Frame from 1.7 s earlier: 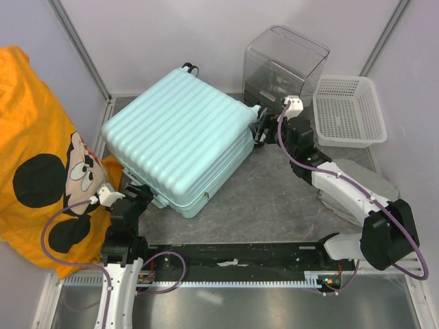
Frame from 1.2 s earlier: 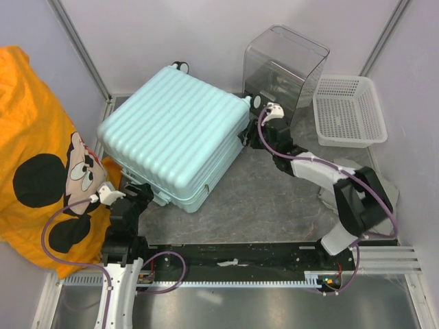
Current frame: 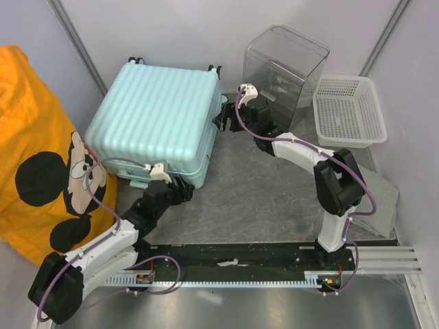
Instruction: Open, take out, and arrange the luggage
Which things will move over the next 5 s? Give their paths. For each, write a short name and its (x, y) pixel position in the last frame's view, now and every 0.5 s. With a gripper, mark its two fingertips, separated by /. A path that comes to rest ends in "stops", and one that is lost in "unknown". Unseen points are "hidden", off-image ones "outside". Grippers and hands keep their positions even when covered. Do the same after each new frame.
mint hard-shell suitcase: (157, 123) (157, 123) (157, 123) (157, 123) (157, 123) (157, 123) (157, 123) (157, 123) (164, 119) (168, 117) (169, 117)
robot's left gripper: (180, 188)/(193, 186) (172, 181)/(188, 178) (161, 175)/(177, 171) (148, 177)/(163, 169) (153, 183)/(166, 175) (150, 187)/(161, 178) (149, 187)/(158, 176) (156, 180)/(158, 178) (172, 175)/(175, 173) (200, 187)/(200, 187) (190, 169)/(207, 168)
robot's right gripper: (214, 120)/(230, 118) (210, 133)/(227, 126) (200, 167)/(217, 153) (198, 176)/(214, 164) (192, 178)/(208, 166) (191, 177)/(207, 166) (190, 178)/(206, 166) (190, 178)/(207, 167) (209, 165)/(227, 156) (228, 154)/(248, 147) (218, 164)/(236, 155)

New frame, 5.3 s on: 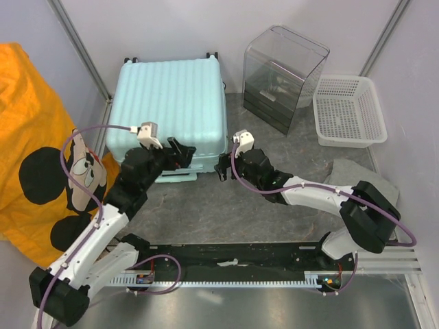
mint hard-shell suitcase: (169, 117) (169, 117) (169, 117) (169, 117) (177, 118) (185, 120) (195, 121) (206, 124) (210, 125) stops
robot's left gripper: (177, 149)/(195, 148) (118, 106)/(140, 98) (103, 122)/(121, 111) (109, 128)/(126, 118) (113, 132)/(129, 122) (129, 137)/(146, 130) (149, 142)/(165, 136) (165, 146)/(183, 143) (166, 149)/(183, 147) (160, 137)/(176, 135) (158, 140)/(175, 137)
robot's right gripper: (216, 166)/(234, 158) (215, 165)/(233, 157) (212, 165)/(230, 157) (216, 167)/(234, 158) (217, 168)/(236, 159) (219, 167)/(237, 158) (205, 177)/(221, 168) (205, 180)/(218, 175) (210, 180)/(223, 175) (212, 177)/(222, 173) (216, 176)/(221, 173)

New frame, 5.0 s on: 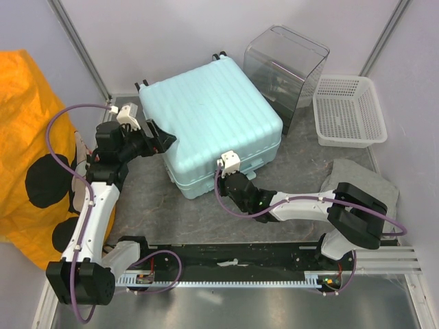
robot's left gripper: (158, 140)/(175, 137) (158, 142)/(175, 139) (162, 143)/(177, 140) (162, 143)/(177, 141) (163, 143)/(177, 141) (164, 143)/(178, 141) (163, 143)/(178, 140) (161, 143)/(178, 141) (146, 155)/(165, 153) (164, 179)/(178, 177) (156, 177)/(170, 171)
robot's right gripper: (216, 176)/(221, 173) (221, 175)/(221, 175) (222, 175)/(222, 175) (216, 178)/(216, 178) (211, 182)/(211, 182) (195, 192)/(195, 192) (183, 193)/(183, 193) (174, 202)/(185, 191) (214, 160)/(231, 151) (252, 146)/(266, 144) (259, 145)/(272, 145)

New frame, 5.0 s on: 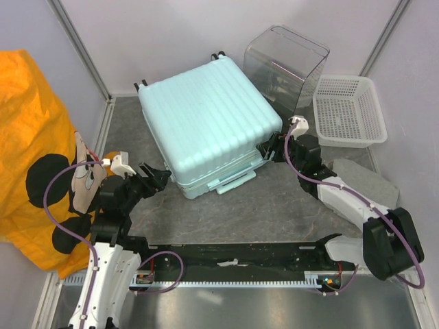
mint hard-shell suitcase: (209, 125) (183, 128) (186, 126) (189, 122) stops
robot's left gripper: (156, 177)/(169, 171) (159, 177)/(171, 173) (186, 178)/(197, 177) (197, 174)/(208, 173) (199, 170)/(211, 170) (177, 163)/(191, 161) (170, 152)/(186, 151) (169, 154)/(185, 153) (170, 154)/(186, 154) (179, 163)/(193, 162) (191, 178)/(203, 178)
robot's right gripper: (258, 146)/(271, 145) (253, 129)/(266, 130) (258, 123)/(273, 124) (256, 147)/(270, 146) (229, 174)/(241, 168) (221, 182)/(232, 176) (218, 181)/(228, 177) (223, 181)/(224, 180) (220, 184)/(220, 184) (209, 186)/(209, 186) (214, 186)/(218, 184)

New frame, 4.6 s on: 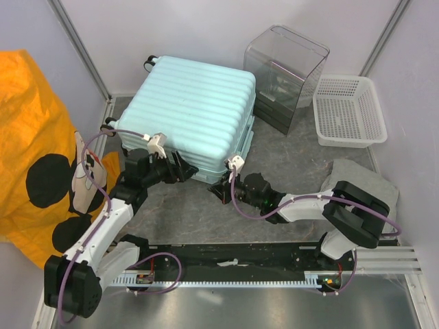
robot's left gripper: (184, 169)/(197, 168) (194, 178)/(205, 179) (191, 173)/(205, 173) (192, 176)/(206, 176) (193, 177)/(206, 176) (192, 175)/(206, 175) (192, 176)/(205, 176) (192, 179)/(205, 179) (195, 176)/(205, 177) (200, 175)/(207, 176) (196, 173)/(204, 174)
robot's right gripper: (208, 188)/(208, 188) (219, 180)/(229, 174) (220, 175)/(232, 170) (221, 176)/(229, 172) (222, 182)/(229, 178) (221, 180)/(228, 177) (223, 179)/(227, 177) (224, 179)/(224, 179) (216, 184)/(216, 184) (209, 186)/(209, 186) (200, 190)/(207, 184)

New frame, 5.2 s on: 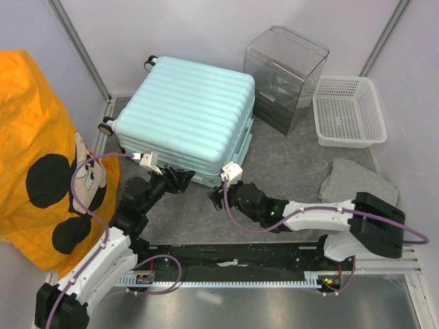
robot's left gripper: (185, 170)/(194, 171) (199, 181)/(209, 185) (204, 177)/(212, 180) (208, 178)/(214, 181) (211, 179)/(213, 180) (210, 178)/(210, 178) (201, 175)/(201, 175) (194, 173)/(194, 173) (186, 170)/(186, 170) (176, 167)/(176, 167) (171, 167)/(171, 167)
robot's right gripper: (208, 193)/(221, 182) (237, 158)/(248, 156) (235, 163)/(245, 161) (235, 164)/(245, 161) (234, 167)/(243, 164) (234, 166)/(243, 164) (242, 160)/(252, 160) (239, 146)/(250, 148) (237, 146)/(246, 148) (240, 144)/(240, 144) (254, 155)/(254, 155)

